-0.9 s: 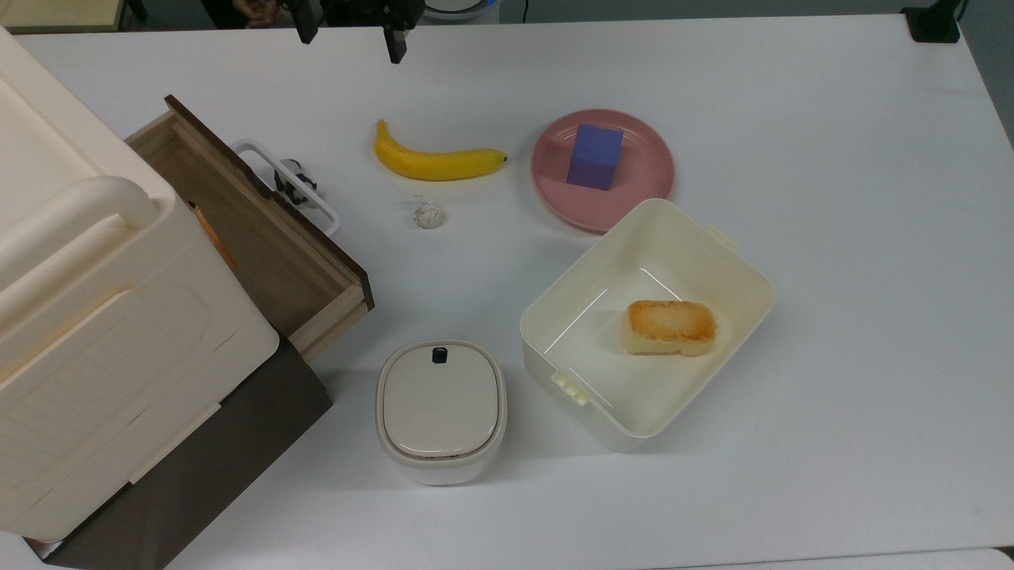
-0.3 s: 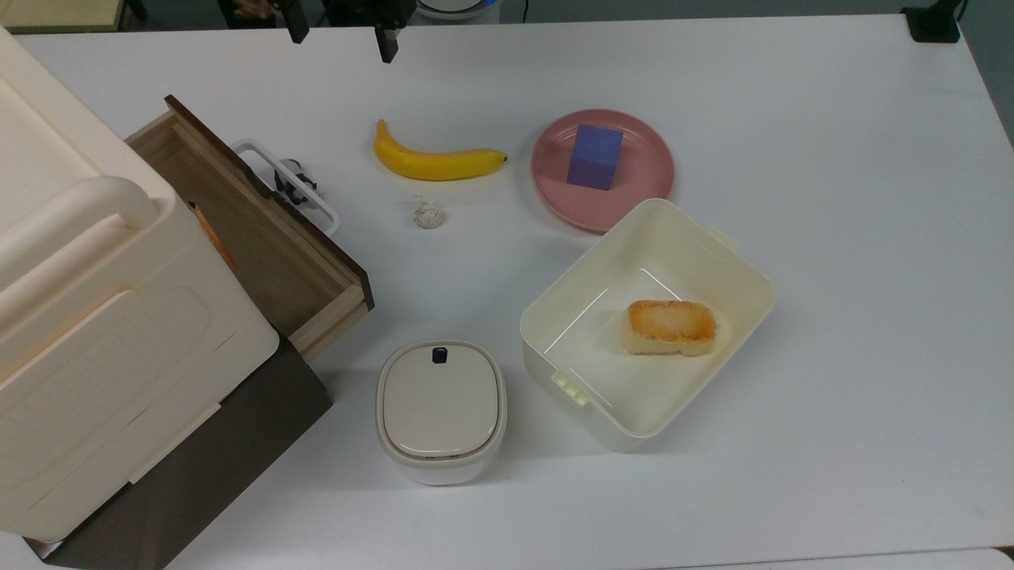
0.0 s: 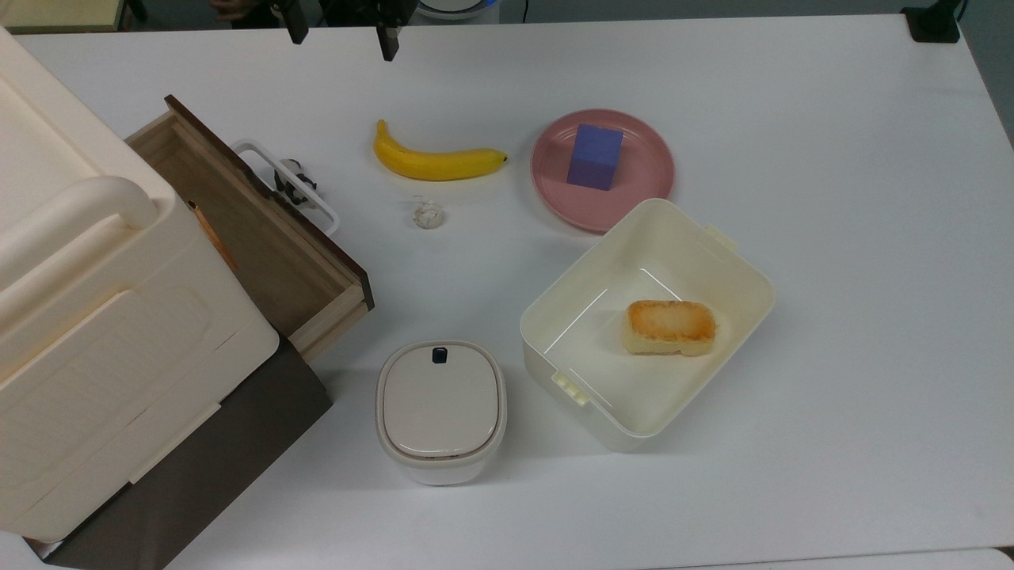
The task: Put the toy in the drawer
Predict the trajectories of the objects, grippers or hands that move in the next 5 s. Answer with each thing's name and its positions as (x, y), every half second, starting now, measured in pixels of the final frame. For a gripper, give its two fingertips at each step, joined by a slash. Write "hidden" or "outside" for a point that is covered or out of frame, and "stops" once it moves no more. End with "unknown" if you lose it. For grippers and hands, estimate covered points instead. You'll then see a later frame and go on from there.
small black and white panda toy: (295, 182) (295, 182) (295, 182) (295, 182) (295, 182) (295, 182) (295, 182) (295, 182) (304, 183) (356, 186) (399, 150)
gripper: (304, 38)/(387, 55) (308, 20)/(389, 41) (300, 37)/(377, 59) (283, 96)/(355, 115) (248, 117)/(318, 133) (249, 144)/(316, 155) (259, 156)/(323, 163) (280, 166)/(316, 169) (283, 169)/(306, 171) (333, 173)/(356, 174) (380, 131)/(407, 133)

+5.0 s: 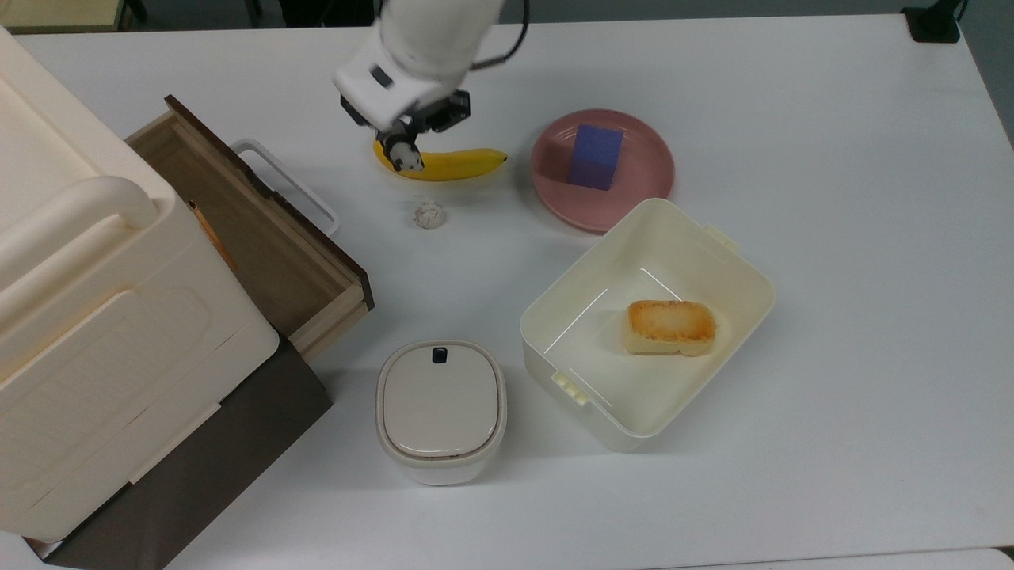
small black and white panda toy: (402, 152) (331, 124) (244, 135) (210, 158) (188, 195) (189, 216) stops
gripper: (380, 132)/(407, 135) (316, 106)/(346, 113) (245, 113)/(272, 127) (209, 138)/(231, 156) (192, 138)/(223, 167) (172, 116)/(227, 170) (190, 77)/(247, 130) outside/(323, 25) outside/(359, 9) outside/(373, 6) outside/(369, 6)

